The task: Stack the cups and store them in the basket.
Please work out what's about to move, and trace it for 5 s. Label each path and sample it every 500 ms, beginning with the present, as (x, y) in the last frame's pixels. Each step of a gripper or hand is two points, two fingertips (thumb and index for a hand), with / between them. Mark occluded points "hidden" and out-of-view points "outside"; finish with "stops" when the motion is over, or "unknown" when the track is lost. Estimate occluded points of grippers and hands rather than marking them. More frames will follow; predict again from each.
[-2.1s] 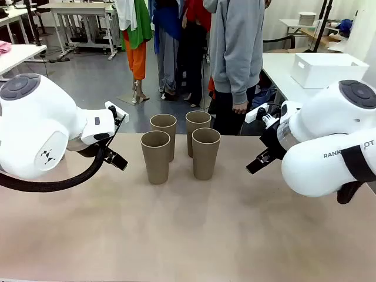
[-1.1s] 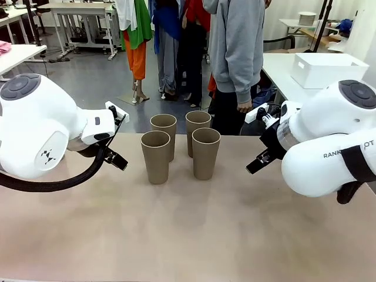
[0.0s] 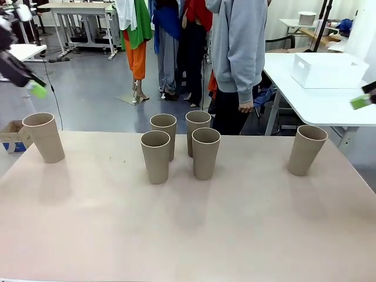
hand on the left: (253, 109)/(250, 112) (253, 109)/(251, 112) (254, 108)/(251, 112) (248, 107)/(245, 111) (234, 105)/(230, 108) (209, 106)/(206, 109) (174, 118)/(170, 121) (147, 125)/(144, 128) (140, 127)/(136, 130) (139, 130)/(136, 133) (140, 132)/(136, 135)
hand on the right: outside outside outside outside outside (241, 99)/(242, 102) (234, 108)/(236, 111) (221, 117)/(224, 120) (215, 120)/(218, 123) (213, 122)/(216, 125) (212, 124)/(215, 127)
robot's left gripper: (48, 96)/(48, 88) outside/(6, 76) outside/(5, 80) stops
robot's right gripper: (362, 93)/(350, 105) outside outside outside stops

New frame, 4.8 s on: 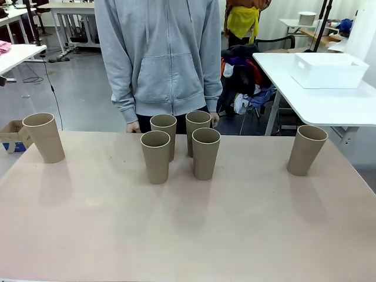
hand on the left: (139, 132)/(135, 135) (141, 131)/(138, 134) (144, 131)/(141, 133) (145, 130)/(142, 132) stops
hand on the right: (212, 123)/(214, 126) (213, 126)/(216, 129) (214, 129)/(217, 132) (216, 131)/(219, 133) stops
robot's left gripper: outside/(6, 81) outside/(6, 81) outside/(6, 79) outside/(1, 75) outside outside outside outside (7, 138)/(22, 123) (24, 133)/(34, 121) (22, 134)/(33, 122)
robot's right gripper: outside outside outside (369, 87)/(375, 91) (375, 103)/outside outside (372, 118)/outside (358, 141)/(374, 157) (353, 148)/(369, 164) (351, 150)/(365, 166) (349, 151)/(364, 167)

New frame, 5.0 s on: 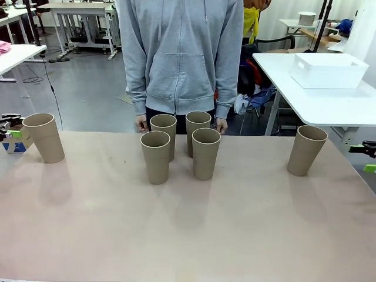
robot's left gripper: (22, 134)/(33, 122) (14, 136)/(25, 121) (19, 141)/(29, 126) (21, 140)/(30, 126) (24, 142)/(33, 127) (29, 143)/(38, 129) (30, 145)/(40, 131) (34, 147)/(44, 132) (37, 147)/(48, 133) (41, 149)/(52, 134) (41, 150)/(52, 135)
robot's right gripper: (349, 151)/(364, 167) (334, 154)/(349, 171) (326, 150)/(335, 166) (319, 147)/(323, 161) (315, 148)/(319, 161) (314, 148)/(318, 161) (311, 150)/(316, 162) (310, 150)/(314, 162) (308, 150)/(312, 161) (306, 149)/(310, 160) (302, 149)/(306, 160)

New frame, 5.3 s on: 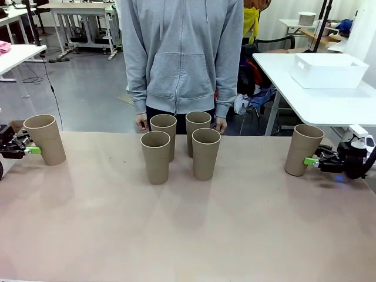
tan plastic cup: (46, 139) (46, 140) (47, 141) (50, 142) (51, 142) (51, 142) (51, 143) (52, 143) (52, 144) (52, 143) (53, 131)
robot's left gripper: (41, 150)/(53, 135) (43, 151)/(54, 137) (44, 151)/(56, 137) (52, 151)/(64, 136) (53, 151)/(65, 137) (54, 152)/(66, 138) (55, 153)/(67, 139) (57, 153)/(68, 139) (62, 151)/(68, 143) (57, 153)/(68, 140) (60, 140)/(71, 127)
robot's right gripper: (300, 149)/(305, 160) (294, 151)/(300, 162) (292, 151)/(298, 163) (292, 151)/(298, 163) (291, 151)/(297, 164) (291, 151)/(297, 164) (291, 151)/(296, 163) (289, 150)/(293, 161) (287, 153)/(289, 157) (288, 151)/(293, 161) (288, 143)/(293, 154)

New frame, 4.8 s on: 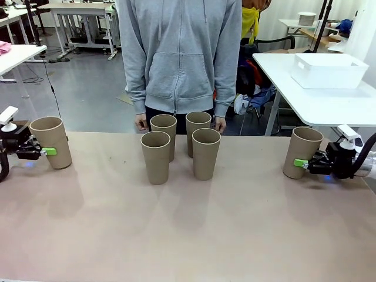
tan plastic cup: (52, 142) (54, 115) (39, 131) (29, 145) (38, 149) (47, 145) stops
tan plastic cup: (302, 152) (303, 135) (314, 139) (322, 143) (318, 143) (304, 143) stops
tan plastic cup: (164, 137) (164, 137) (164, 137) (164, 137) (164, 137) (164, 137) (164, 137) (164, 137) (164, 137) (159, 114) (140, 71)
tan plastic cup: (198, 134) (198, 134) (198, 134) (198, 134) (198, 134) (198, 134) (198, 134) (198, 134) (198, 134) (211, 110) (242, 67)
hand on the left: (146, 127)/(143, 130) (146, 127)/(143, 129) (146, 127)/(143, 129) (146, 127)/(143, 129) (146, 127)/(142, 130) (146, 128)/(142, 130) (145, 128)/(142, 130) (147, 121)/(142, 124) (160, 105)/(146, 115) (162, 87)/(143, 101) (134, 45)/(118, 51)
hand on the right: (216, 129)/(220, 132) (216, 129)/(219, 131) (216, 129)/(219, 131) (215, 129)/(219, 131) (215, 129)/(218, 132) (214, 129)/(218, 132) (214, 129)/(217, 132) (212, 122)/(216, 125) (202, 104)/(210, 110) (206, 87)/(224, 96) (236, 45)/(261, 51)
robot's left gripper: (58, 151)/(69, 138) (62, 126)/(73, 112) (55, 128)/(69, 111) (31, 169)/(53, 147) (46, 166)/(67, 143) (57, 165)/(75, 141) stops
robot's right gripper: (288, 150)/(293, 161) (287, 133)/(293, 145) (287, 140)/(293, 155) (302, 141)/(310, 157) (295, 141)/(303, 157) (282, 141)/(289, 158) stops

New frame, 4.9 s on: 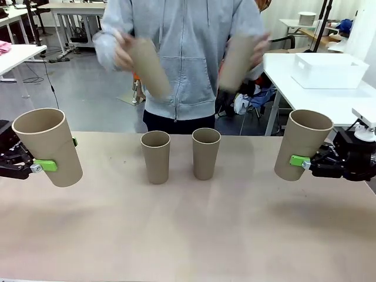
tan plastic cup: (149, 67) (106, 89) (64, 111) (38, 124) stops
tan plastic cup: (237, 62) (265, 87) (293, 112) (310, 127) stops
tan plastic cup: (156, 157) (156, 157) (156, 157) (156, 157) (149, 137) (102, 56) (16, 45) (22, 81) (29, 102) stops
tan plastic cup: (206, 153) (206, 153) (206, 153) (206, 153) (213, 135) (260, 59) (337, 59) (324, 99) (320, 107) stops
hand on the left: (140, 40)/(128, 47) (112, 65)/(78, 65) (84, 91)/(29, 83) (99, 119)/(51, 114) (159, 123)/(141, 131) (119, 29)/(76, 31) (31, 9)/(0, 3) (43, 63)/(0, 40) (73, 46)/(36, 52) (106, 84)/(83, 88) (138, 122)/(130, 124)
hand on the right: (231, 40)/(254, 48) (254, 66)/(289, 63) (276, 91)/(324, 78) (261, 114)/(302, 105) (213, 107)/(226, 121) (255, 27)/(287, 39) (314, 40)/(374, 6) (303, 78)/(368, 53) (307, 63)/(358, 45) (265, 94)/(295, 84) (224, 124)/(232, 123)

